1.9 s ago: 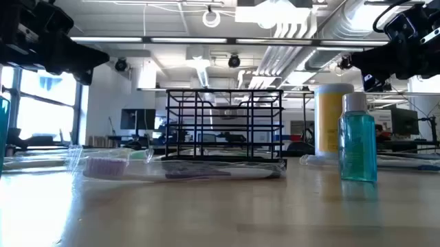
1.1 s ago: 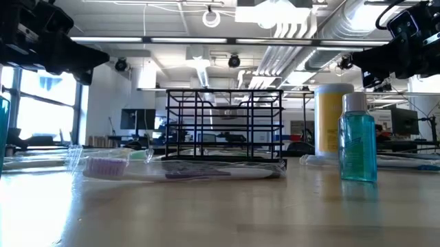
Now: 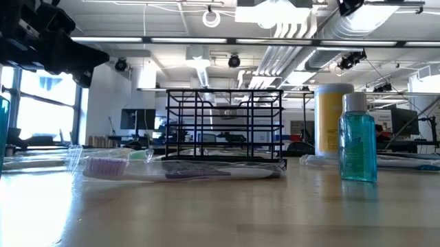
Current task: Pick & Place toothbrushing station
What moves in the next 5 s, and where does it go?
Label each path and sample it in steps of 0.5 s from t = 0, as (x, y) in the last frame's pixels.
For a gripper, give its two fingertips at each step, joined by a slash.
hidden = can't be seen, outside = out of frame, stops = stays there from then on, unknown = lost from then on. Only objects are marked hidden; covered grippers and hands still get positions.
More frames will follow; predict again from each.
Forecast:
blue mouthwash bottle: (357, 139) (357, 139) (358, 139) (359, 139) (361, 138) (363, 137) (366, 137) (355, 91) (284, 8) (249, 33) (221, 57)
robot's left gripper: (106, 64)/(106, 64) (113, 68)/(106, 61) stops
robot's right gripper: outside (351, 20)/(332, 49) (328, 61)/(327, 84) (330, 91)/(344, 110) (345, 128)/(359, 143) (340, 138)/(353, 148) (350, 144)/(353, 147) (341, 96)/(342, 102) (270, 14)/(269, 21) (234, 41)/(235, 46) (211, 66)/(212, 70)

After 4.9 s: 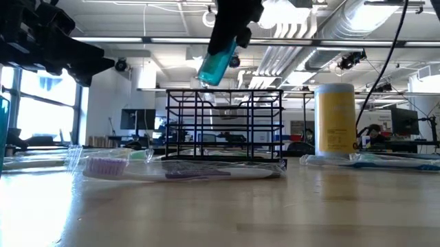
blue mouthwash bottle: (221, 54) (223, 72) (225, 96) (225, 113) (234, 119) (237, 124) stops
robot's right gripper: (212, 57)/(212, 62) (217, 79)/(218, 82) (218, 104)/(219, 106) (219, 119)/(219, 120) (229, 122)/(229, 123) (233, 131)/(233, 132) (233, 131)/(233, 132) (232, 131)/(232, 131) stops

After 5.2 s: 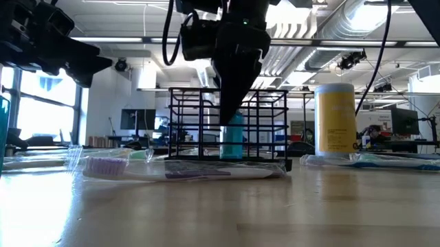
robot's right gripper: (227, 128)/(227, 129) (227, 123)/(227, 123) (223, 115)/(223, 116) (223, 114)/(223, 116) (214, 92)/(214, 97) (215, 41)/(214, 50) (253, 35)/(255, 39) (285, 24)/(291, 28) (326, 91)/(329, 91) (326, 136)/(328, 136) (324, 145)/(325, 145)

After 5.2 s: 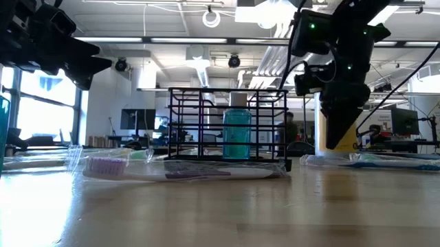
wrapped blue toothbrush: (371, 163) (371, 163) (364, 146) (347, 106) (330, 65) (310, 37) (286, 28) (262, 18) (258, 26) (261, 38) (256, 64)
robot's left gripper: (108, 69)/(96, 58) (108, 69)/(96, 58) (109, 77)/(97, 67) stops
robot's right gripper: (327, 149)/(327, 148) (334, 179)/(335, 175) (335, 177)/(335, 175) (313, 154)/(313, 154) (298, 81)/(298, 80) outside outside outside outside (256, 15)/(255, 15) (244, 41)/(244, 42)

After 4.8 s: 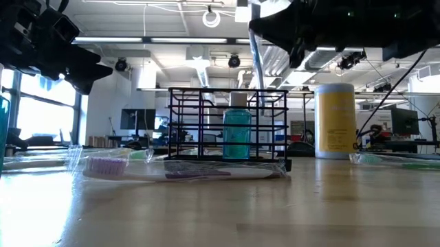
wrapped blue toothbrush: (256, 56) (256, 76) (256, 96) stops
wrapped pale green toothbrush: (67, 155) (67, 155) (67, 155) (67, 155) (67, 155) (67, 155) (67, 155) (67, 155) (67, 155) (67, 155) (65, 144)
robot's left gripper: (109, 77)/(96, 67) (108, 77)/(96, 67) (108, 77)/(96, 67) (109, 77)/(97, 67) (113, 42)/(100, 30) (115, 71)/(113, 67) (90, 113)/(96, 114) (97, 128)/(104, 128) (97, 144)/(103, 145) (92, 154)/(96, 157) (86, 148)/(86, 148)
robot's right gripper: (249, 27)/(249, 28) (242, 60)/(242, 60) (242, 61)/(243, 65) (242, 47)/(244, 61) outside/(257, 12) (258, 6)/(257, 20) (258, 9)/(257, 25) (259, 9)/(256, 25) (259, 9)/(256, 25) (260, 13)/(256, 30) outside/(266, 7)

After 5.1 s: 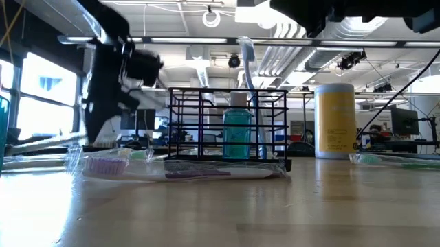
wrapped pale green toothbrush: (65, 141) (132, 39) (153, 29) (175, 19) (181, 42) (187, 66) (189, 85) (188, 94) stops
robot's left gripper: (91, 134)/(91, 134) (156, 22)/(156, 21) outside outside (191, 20)/(191, 19) (196, 39)/(196, 38) (199, 58)/(199, 58) (198, 79)/(199, 78) (199, 75)/(200, 73) (199, 75)/(200, 73) (201, 71)/(202, 68)
robot's right gripper: outside/(270, 4) outside/(278, 5) outside/(278, 5) outside/(279, 8) stops

